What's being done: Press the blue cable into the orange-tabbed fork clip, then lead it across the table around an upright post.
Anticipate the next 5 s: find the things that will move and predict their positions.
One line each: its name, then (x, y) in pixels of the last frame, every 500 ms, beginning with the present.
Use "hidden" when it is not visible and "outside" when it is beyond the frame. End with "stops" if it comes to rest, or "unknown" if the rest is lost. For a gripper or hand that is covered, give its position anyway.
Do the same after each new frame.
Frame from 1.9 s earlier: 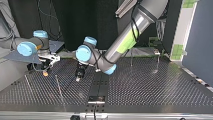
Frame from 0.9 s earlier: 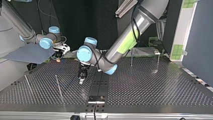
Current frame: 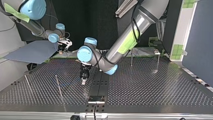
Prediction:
robot's left gripper: (83, 82) (84, 82) (85, 82) (85, 81) (85, 83) (83, 81) (82, 78) (82, 78) (84, 75) (85, 77) (80, 78)
robot's right gripper: (62, 52) (64, 48) (64, 44) (63, 46) (64, 46) (63, 46) (63, 44) stops

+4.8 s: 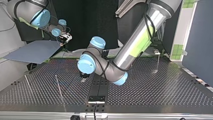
robot's left gripper: (83, 78) (76, 80) (74, 82) (68, 77) (69, 73) (70, 73) (74, 74) (74, 74) (75, 74) (77, 76) (79, 71)

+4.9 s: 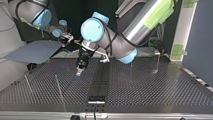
robot's left gripper: (79, 72) (83, 67) (87, 62) (93, 57) (103, 57) (113, 57) (118, 51) (120, 42) (123, 35) stops

